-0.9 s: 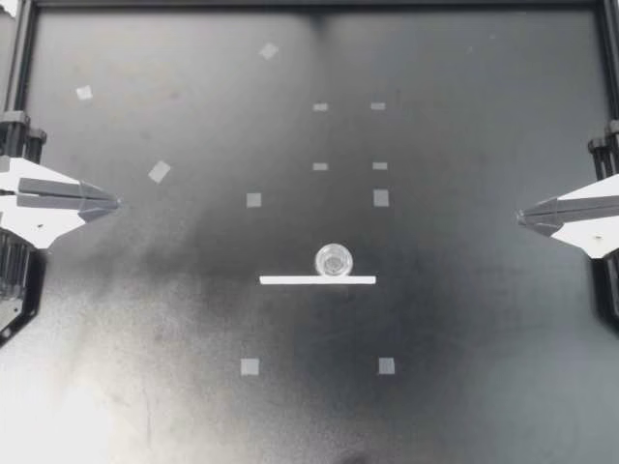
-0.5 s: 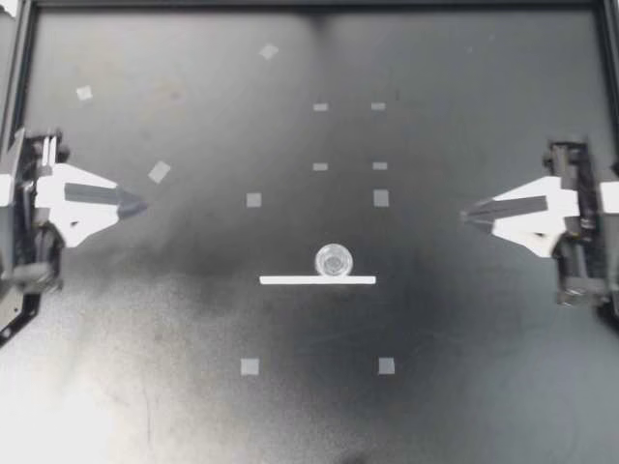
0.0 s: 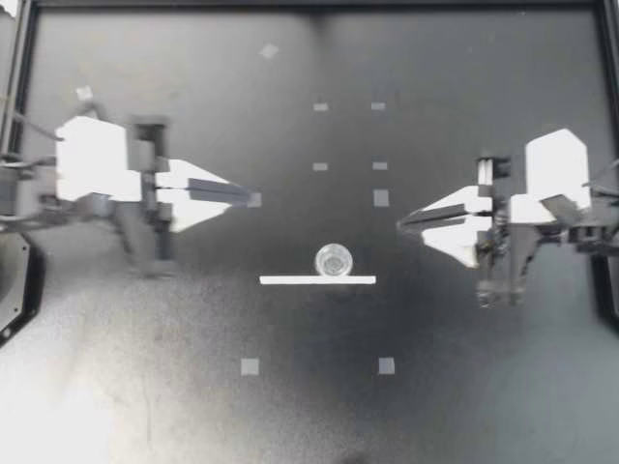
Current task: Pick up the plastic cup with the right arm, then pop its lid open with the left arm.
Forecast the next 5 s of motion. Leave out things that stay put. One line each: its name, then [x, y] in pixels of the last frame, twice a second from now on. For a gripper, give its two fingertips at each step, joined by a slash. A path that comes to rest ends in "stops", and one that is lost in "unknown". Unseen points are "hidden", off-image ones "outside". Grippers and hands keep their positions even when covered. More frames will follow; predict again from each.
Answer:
translucent plastic cup: [334, 261] [334, 261] [334, 261] [333, 261] [333, 261] [336, 267] [336, 272] [356, 246] [349, 244] [342, 241] [336, 239]
clear plastic lid: [334, 261] [334, 261] [334, 261] [333, 261] [330, 260] [326, 268] [325, 272] [347, 246] [342, 243] [337, 239] [332, 235]
robot's left gripper: [236, 193]/[236, 193] [304, 229]/[304, 229] [317, 252]/[317, 252] [319, 255]/[319, 255] [315, 257]/[315, 257] [314, 259]/[314, 259] [314, 259]/[314, 259] [267, 207]/[267, 207] [246, 205]/[249, 213] [292, 225]/[288, 226] [297, 224]/[290, 225]
robot's right gripper: [408, 229]/[409, 217] [383, 273]/[394, 221] [362, 292]/[371, 239] [342, 296]/[352, 244] [336, 296]/[345, 243] [339, 296]/[348, 246] [343, 283]/[346, 258] [365, 262]/[367, 236] [340, 250]/[342, 221] [337, 252]/[338, 221] [335, 247]/[337, 218]

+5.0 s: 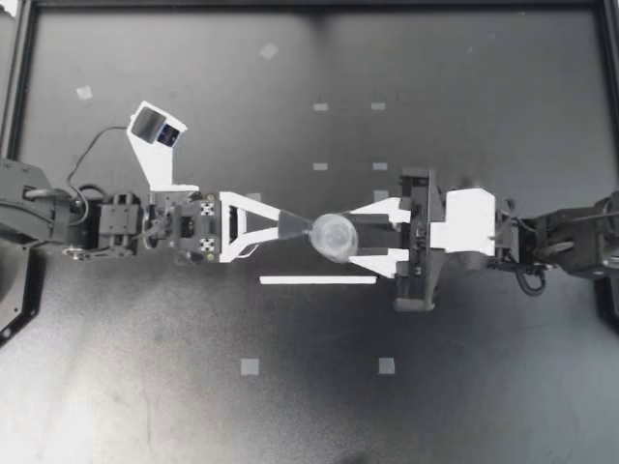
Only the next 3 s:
translucent plastic cup: [336, 239] [342, 227] [349, 221] stops
clear plastic lid: [332, 235] [265, 317] [248, 335] stops
robot's left gripper: [297, 224]/[290, 225] [287, 215]/[286, 252] [282, 198]/[283, 266] stops
robot's right gripper: [335, 247]/[337, 218] [346, 247]/[348, 219] [353, 241]/[354, 214] stops

